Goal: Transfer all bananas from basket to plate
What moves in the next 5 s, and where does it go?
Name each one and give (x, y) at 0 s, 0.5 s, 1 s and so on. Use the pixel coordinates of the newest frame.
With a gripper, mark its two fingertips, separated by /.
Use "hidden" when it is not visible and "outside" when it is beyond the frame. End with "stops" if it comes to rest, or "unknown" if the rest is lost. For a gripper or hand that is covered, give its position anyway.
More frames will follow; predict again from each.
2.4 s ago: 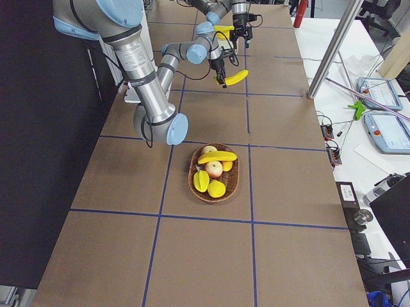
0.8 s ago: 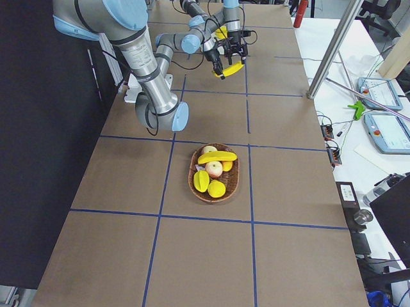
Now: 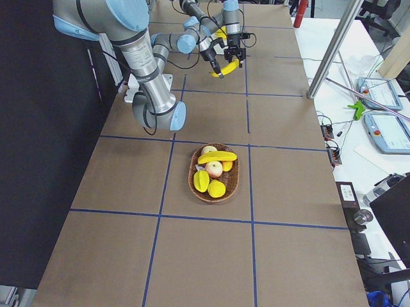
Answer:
curved yellow banana: (227, 69) (227, 69) (226, 70) (226, 70) (227, 66) (228, 62) (228, 55) (227, 45) (226, 35) stops
robot's left gripper: (230, 68)/(240, 68) (231, 68)/(239, 68) (232, 69)/(237, 69) (233, 68)/(237, 68) (233, 68)/(237, 68) (233, 67)/(237, 67) (233, 51)/(236, 51) (228, 37)/(230, 38) (228, 34)/(229, 35) (229, 34)/(231, 36) (231, 30)/(235, 34)
robot's right gripper: (222, 75)/(222, 78) (222, 76)/(222, 79) (222, 76)/(222, 79) (221, 76)/(222, 79) (219, 70)/(221, 76) (218, 67)/(221, 74) (222, 79)/(227, 87) (225, 98)/(233, 105) (225, 105)/(234, 113) stops

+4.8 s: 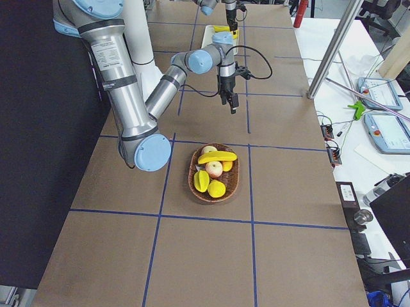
long yellow banana: (217, 157) (217, 157) (217, 157) (217, 157) (217, 157) (217, 156) (218, 156) (222, 146) (232, 127) (241, 108) (238, 91)
robot's left gripper: (231, 33)/(233, 35) (230, 27)/(235, 31) (229, 26)/(234, 29) (229, 26)/(234, 28) (228, 26)/(233, 28) (228, 26)/(233, 29) (227, 27)/(233, 29) (227, 29)/(232, 31) (228, 32)/(233, 33) (230, 40)/(233, 39) (230, 45)/(233, 43)
robot's right gripper: (225, 105)/(233, 113) (219, 107)/(228, 116) (211, 124)/(218, 135) (210, 145)/(215, 157) (210, 153)/(215, 164) (210, 155)/(214, 164) (211, 156)/(213, 163) (214, 149)/(216, 155) (227, 123)/(229, 130) (235, 105)/(236, 112) (236, 89)/(237, 95)

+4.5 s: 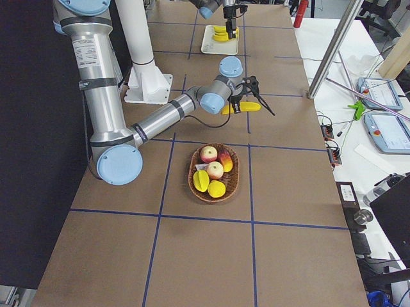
long yellow banana: (241, 107) (238, 91) (234, 74) (229, 67) (225, 60) (224, 59) (224, 57) (224, 57) (224, 57) (224, 58) (223, 52)
robot's left gripper: (230, 41)/(233, 40) (230, 45)/(233, 43) (229, 53)/(233, 50) (228, 58)/(233, 55) (227, 60)/(232, 58) (227, 61)/(232, 59) stops
robot's right gripper: (235, 105)/(236, 112) (235, 89)/(237, 95) (229, 72)/(230, 78) (221, 65)/(221, 71) (217, 58)/(218, 64) (216, 55)/(217, 61) (216, 54)/(217, 61) (215, 50)/(216, 62) (213, 46)/(215, 61) (215, 56)/(216, 72) (222, 81)/(223, 96)

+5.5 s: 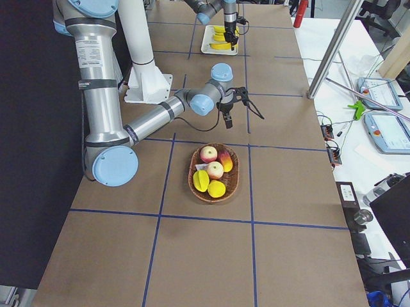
robot's left gripper: (229, 50)/(232, 51) (228, 43)/(231, 44) (230, 40)/(233, 41) (230, 39)/(234, 41) (233, 28)/(240, 32) (237, 9)/(241, 14) outside outside outside stops
robot's right gripper: (224, 113)/(229, 127) (229, 135)/(236, 149) (229, 137)/(237, 152) (229, 137)/(237, 152) (230, 138)/(238, 153) (233, 146)/(240, 162) (233, 158)/(242, 176) (223, 176)/(232, 196) (217, 188)/(221, 209) stops

